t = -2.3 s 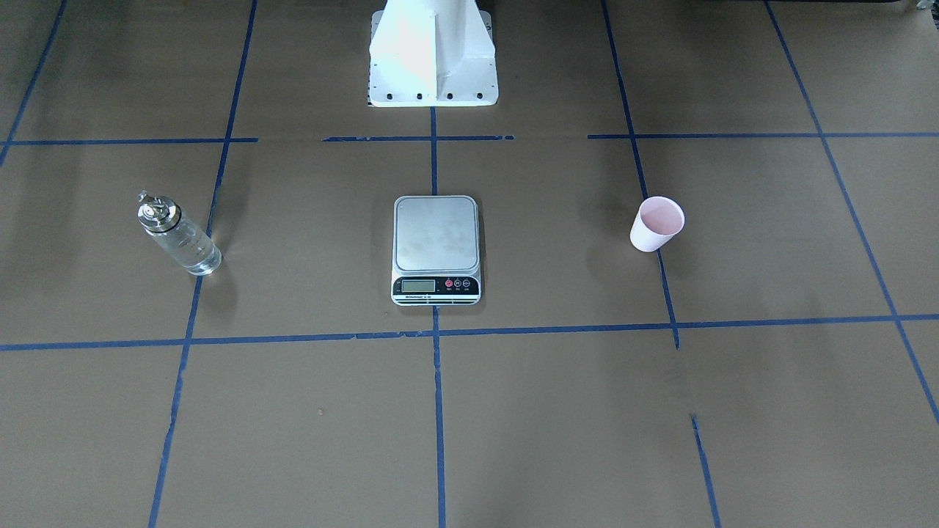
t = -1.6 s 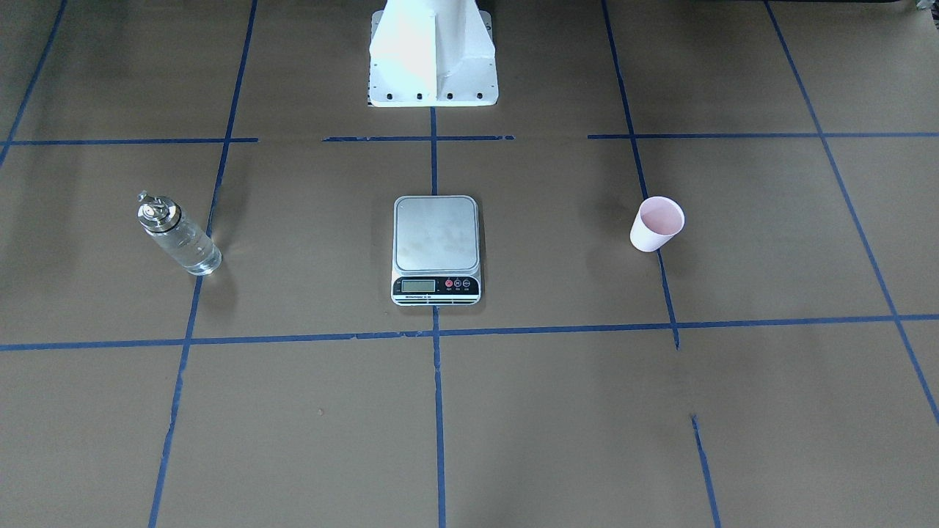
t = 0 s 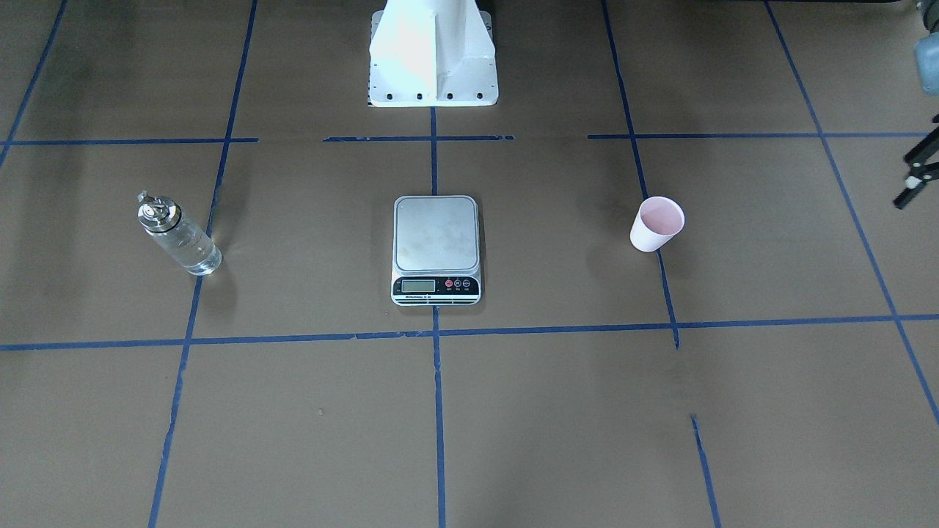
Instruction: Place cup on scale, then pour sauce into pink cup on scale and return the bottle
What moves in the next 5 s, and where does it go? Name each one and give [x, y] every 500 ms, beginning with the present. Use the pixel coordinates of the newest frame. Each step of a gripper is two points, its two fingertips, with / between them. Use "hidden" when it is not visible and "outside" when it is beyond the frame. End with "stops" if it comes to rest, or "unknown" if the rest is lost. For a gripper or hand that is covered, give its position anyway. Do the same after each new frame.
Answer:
pink cup: [656, 224] [656, 224] [656, 224] [656, 224] [608, 220] [553, 217] [501, 222] [448, 228] [427, 230] stops
robot's left gripper: [906, 246]/[842, 212] [797, 228]/[739, 216] [731, 225]/[693, 224] [708, 223]/[682, 221] [668, 221]/[666, 220] [561, 222]/[559, 221] [460, 239]/[458, 239] [451, 238]/[449, 237] [469, 238]/[449, 236] [541, 226]/[482, 212] [715, 228]/[647, 206]

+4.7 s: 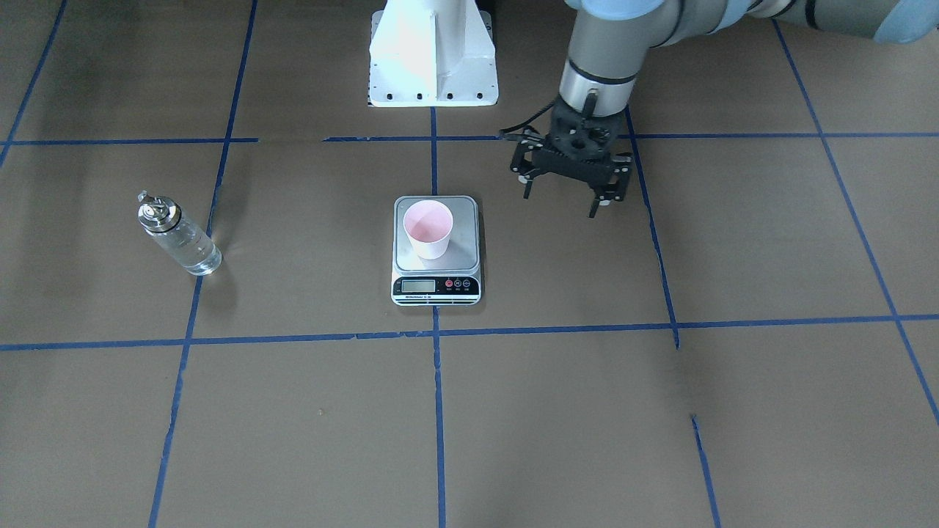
robot's left gripper: [583, 221]/[521, 203] [834, 237]/[757, 214] outside outside outside outside stops
robot's right gripper: outside outside [80, 147]/[19, 162] [139, 130]/[81, 147] [155, 149]/[96, 163] [182, 190]/[125, 203] [203, 219]/[147, 230] [214, 237]/[159, 247] [215, 246]/[161, 254] [202, 253]/[163, 259] [200, 255]/[159, 261]

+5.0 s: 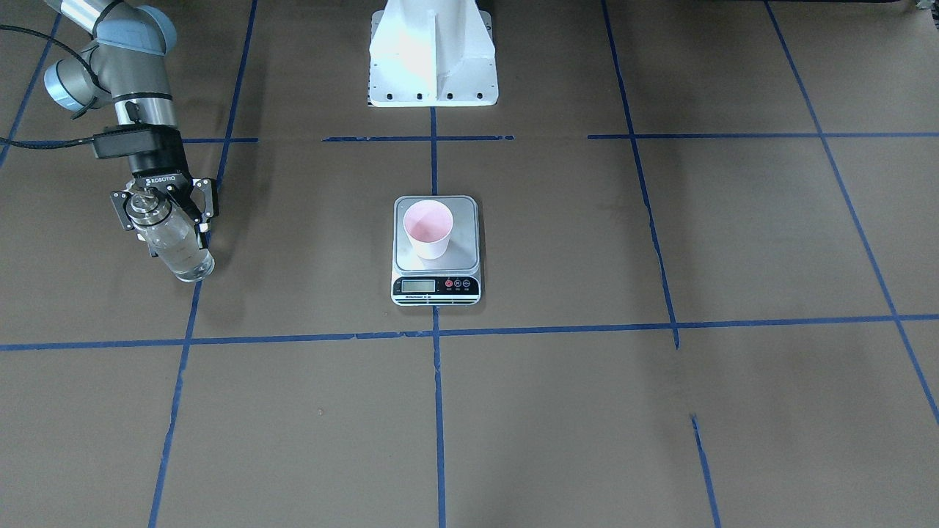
clear glass bottle with metal spout: [170, 236] [200, 238] [229, 239] [258, 239] [283, 238] [308, 236] [314, 235] [326, 256] [331, 253] stops
robot's right gripper: [199, 254]/[158, 261] [225, 261]/[182, 268] [263, 265]/[218, 269] [294, 263]/[250, 260] [314, 261]/[274, 254] [318, 260]/[278, 253] [319, 263]/[280, 256] [328, 284]/[294, 274] [327, 280]/[302, 268] [318, 280]/[299, 265] [316, 278]/[300, 261]

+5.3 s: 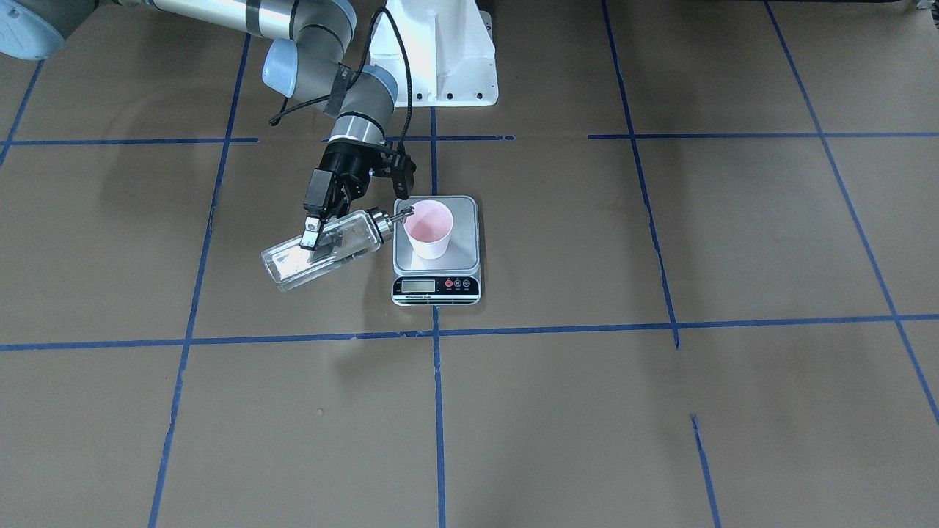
clear glass bottle with metal spout: [329, 248] [325, 247] [325, 246] [325, 245] [326, 245] [326, 240] [327, 235] [327, 231] [319, 217] [310, 202] [301, 187]
robot's right gripper: [315, 277]/[301, 259] [309, 276]/[300, 257] [309, 276]/[300, 257] [309, 276]/[300, 257] [309, 275]/[301, 256] [309, 275]/[301, 256] [309, 275]/[301, 256] [313, 265]/[300, 246] [323, 239]/[294, 224] [337, 216]/[292, 206] [333, 212]/[284, 211]

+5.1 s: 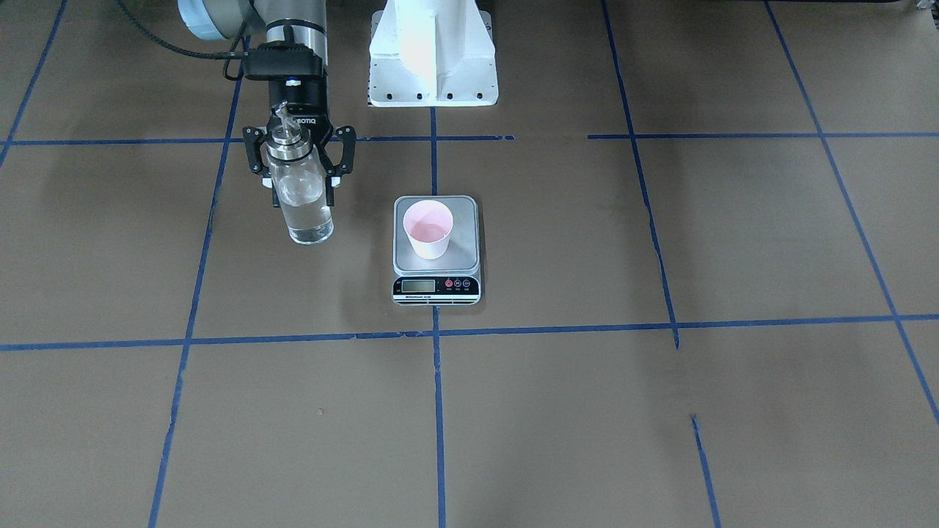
clear glass bottle with metal spout: [299, 183] [270, 197] [241, 210] [220, 219] [211, 222] [202, 225] stops
robot's right gripper: [325, 214]/[277, 214] [303, 223]/[259, 224] [265, 237]/[223, 236] [242, 239]/[203, 235] [227, 244]/[189, 238] [227, 245]/[189, 239] [225, 247]/[187, 241] [224, 248]/[187, 242] [224, 249]/[186, 242] [232, 245]/[179, 237] [232, 245]/[178, 236]

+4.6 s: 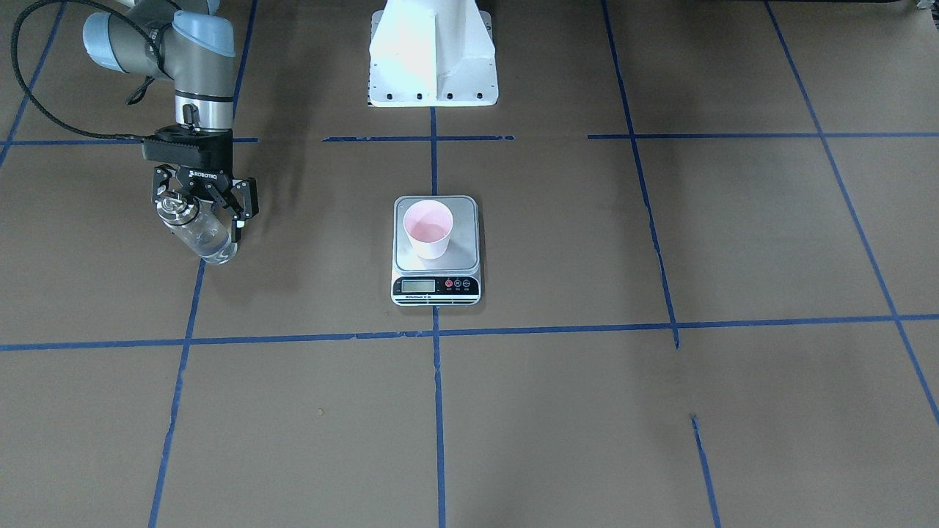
robot's right gripper: [233, 245]/[179, 236] [232, 244]/[178, 236] [229, 240]/[176, 233] [232, 227]/[180, 221] [186, 211]/[133, 206] [148, 214]/[88, 208] [51, 231]/outside outside outside outside outside

